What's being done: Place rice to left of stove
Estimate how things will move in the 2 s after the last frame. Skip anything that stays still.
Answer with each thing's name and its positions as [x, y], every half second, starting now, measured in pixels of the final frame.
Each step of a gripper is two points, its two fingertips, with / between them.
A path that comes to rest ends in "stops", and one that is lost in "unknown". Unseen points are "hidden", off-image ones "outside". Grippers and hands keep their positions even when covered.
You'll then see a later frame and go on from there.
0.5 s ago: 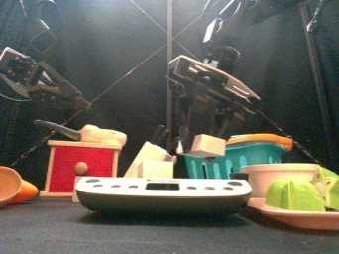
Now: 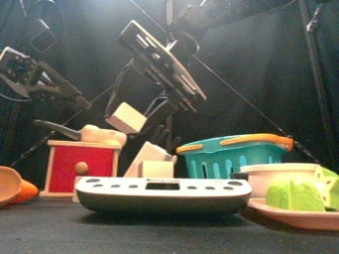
small beige rice block: [126, 118] [167, 139] [132, 131] [75, 144] [64, 167]
right gripper: [106, 118]/[133, 135] [147, 143]/[175, 150] [112, 131]/[141, 147] [51, 140]/[85, 161] [41, 154]/[84, 174]

